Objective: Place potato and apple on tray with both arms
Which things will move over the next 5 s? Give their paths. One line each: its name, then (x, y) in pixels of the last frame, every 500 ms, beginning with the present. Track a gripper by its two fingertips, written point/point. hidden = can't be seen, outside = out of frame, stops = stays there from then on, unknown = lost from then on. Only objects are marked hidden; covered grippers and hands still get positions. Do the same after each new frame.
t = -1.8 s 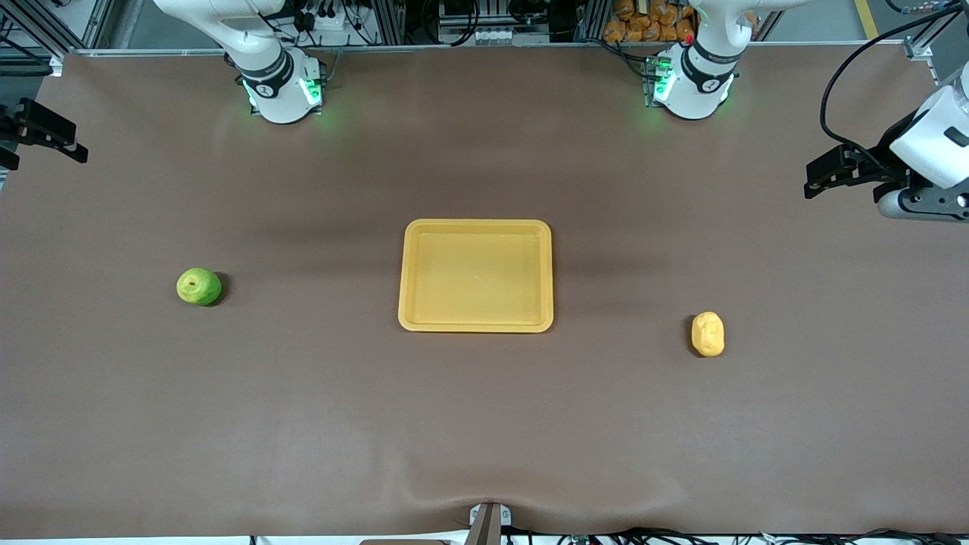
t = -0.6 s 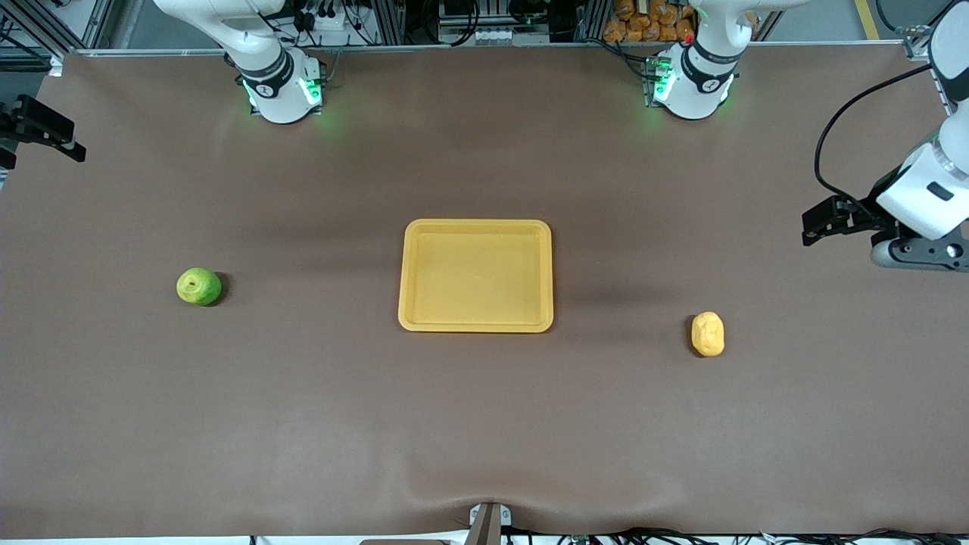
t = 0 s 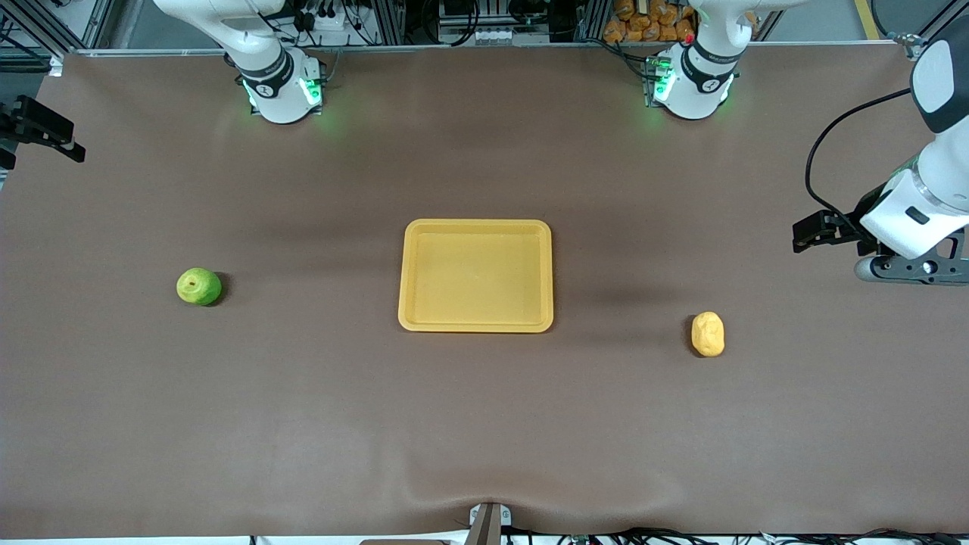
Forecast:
yellow potato: (707, 333) (707, 333) (707, 333) (707, 333) (707, 333) (707, 333) (707, 333) (707, 333) (708, 333) (719, 338) (677, 318)
robot's left gripper: (801, 252)/(862, 255) (777, 266)/(832, 268) (770, 285)/(821, 285) (747, 303)/(794, 305) (730, 319)/(776, 321) (714, 339)/(757, 339) (703, 341)/(745, 340) (692, 337)/(732, 336) (697, 341)/(721, 340) (711, 345)/(736, 343) (668, 327)/(693, 323)
robot's right gripper: (17, 164)/(82, 157) (14, 165)/(78, 159) (17, 179)/(80, 174) (32, 205)/(94, 202) (44, 224)/(106, 221) (66, 252)/(124, 248) (93, 264)/(143, 262) (109, 279)/(154, 279) (127, 282)/(170, 284) (150, 282)/(189, 285) (166, 281)/(203, 285)

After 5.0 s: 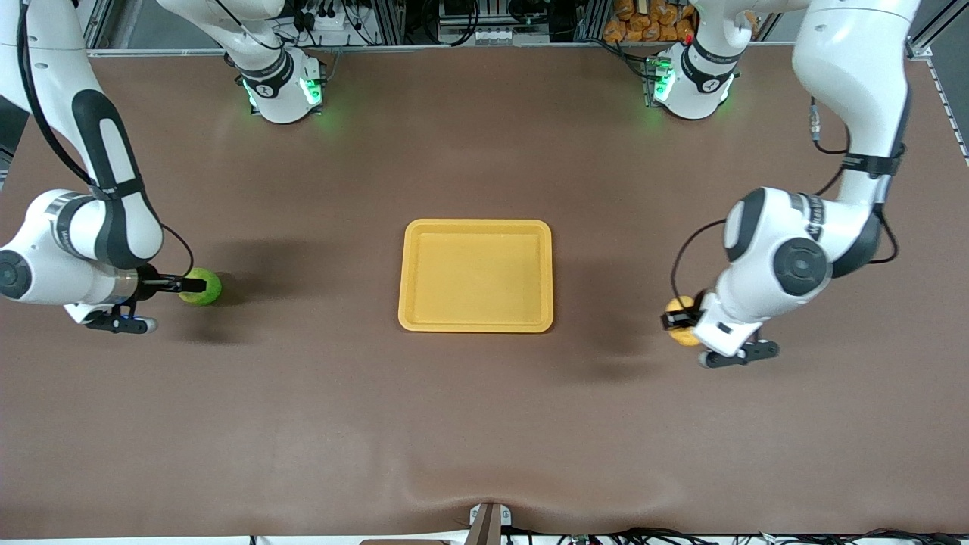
green apple: (198, 286) (198, 286) (199, 284) (200, 282) (205, 279) (216, 279) (246, 280) (296, 274) (349, 276) (389, 281) (415, 284)
yellow potato: (683, 321) (611, 289) (579, 273) (547, 257) (537, 259) (534, 268) stops
robot's left gripper: (673, 329)/(699, 324) (601, 299)/(627, 293) (546, 276)/(571, 270) (525, 267)/(549, 264) (522, 271)/(546, 270) (511, 278)/(550, 275) (535, 292)/(580, 284) (650, 324)/(700, 314) (736, 310)/(789, 308) (764, 271)/(819, 273) (785, 245)/(847, 250)
robot's right gripper: (164, 281)/(201, 285) (174, 283)/(210, 288) (184, 283)/(217, 287) (187, 279)/(220, 282) (187, 276)/(221, 279) (199, 274)/(236, 279) (226, 276)/(266, 280) (280, 269)/(320, 274) (330, 270)/(369, 278) (372, 274)/(408, 284) (400, 275)/(434, 285)

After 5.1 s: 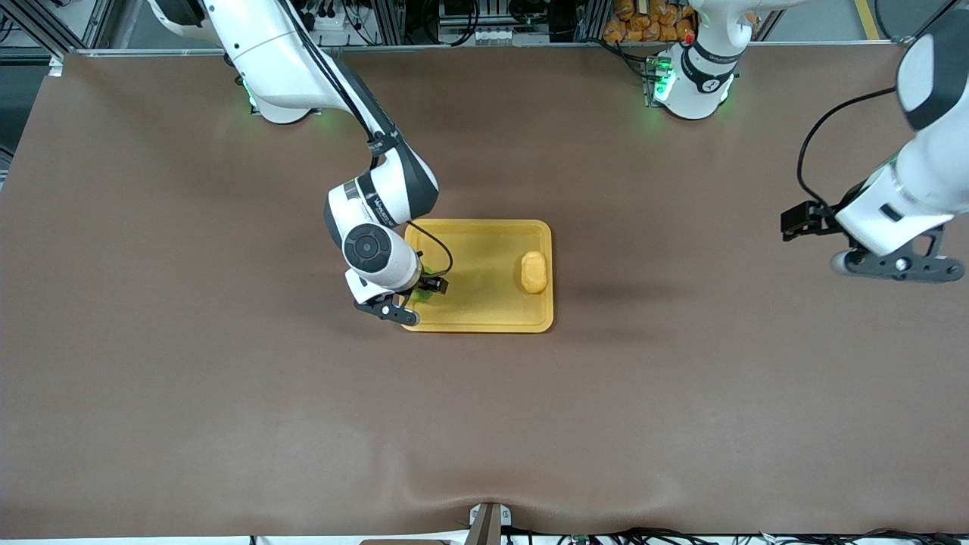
robot's left gripper: (791, 240)/(854, 245) (813, 200)/(882, 204) (811, 199)/(878, 204) (805, 198)/(873, 204) (815, 198)/(883, 203) (818, 198)/(886, 202) (812, 182)/(882, 188) (805, 164)/(876, 175) (827, 167)/(898, 176) (825, 176)/(894, 184) (829, 178)/(898, 182)
robot's right gripper: (401, 276)/(435, 287) (406, 278)/(440, 289) (406, 279)/(442, 293) (391, 282)/(431, 298) (294, 300)/(337, 322) (171, 296)/(213, 321) (86, 251)/(135, 268) (40, 193)/(99, 203) (41, 173)/(101, 180) (12, 171)/(78, 178) (17, 172)/(82, 177)

